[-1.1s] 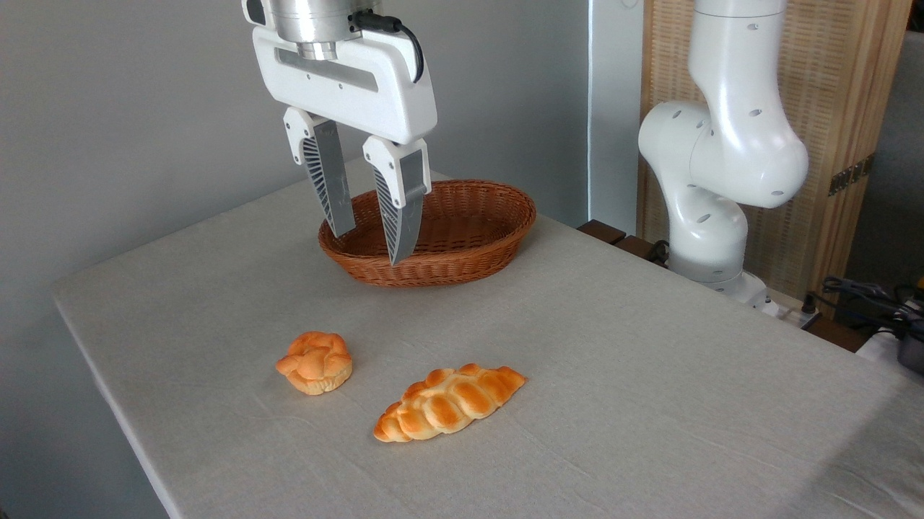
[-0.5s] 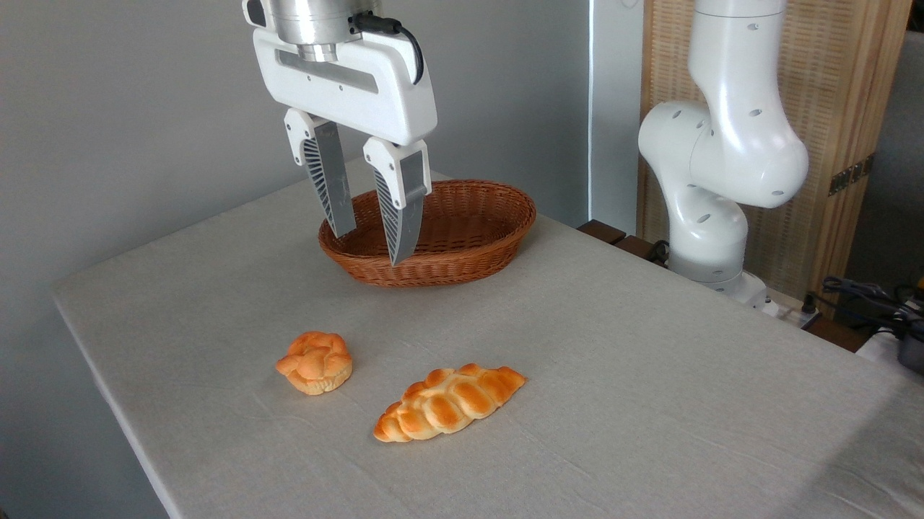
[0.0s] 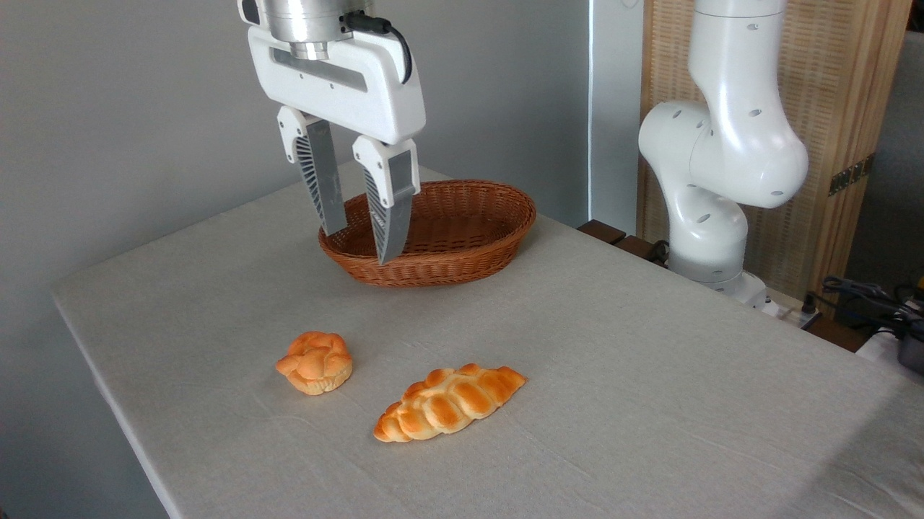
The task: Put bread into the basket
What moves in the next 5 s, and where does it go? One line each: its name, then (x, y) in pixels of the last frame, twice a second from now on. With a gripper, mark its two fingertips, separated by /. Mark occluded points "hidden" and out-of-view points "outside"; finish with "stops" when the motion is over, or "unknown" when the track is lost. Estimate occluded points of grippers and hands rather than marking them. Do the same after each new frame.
round bread roll: (315, 363) (315, 363) (315, 363) (315, 363) (316, 351) (322, 292) (328, 232) (375, 218) (380, 231) (389, 237) (394, 238)
robot gripper: (335, 232)/(388, 261) (296, 255)/(331, 291) (311, 287)/(330, 325) (327, 318)/(330, 358) (340, 332)/(331, 372) (341, 278)/(338, 306) (342, 223)/(345, 241) (388, 209)/(388, 224) (394, 221)/(391, 238) (388, 208)/(385, 241) (342, 167)/(352, 211)

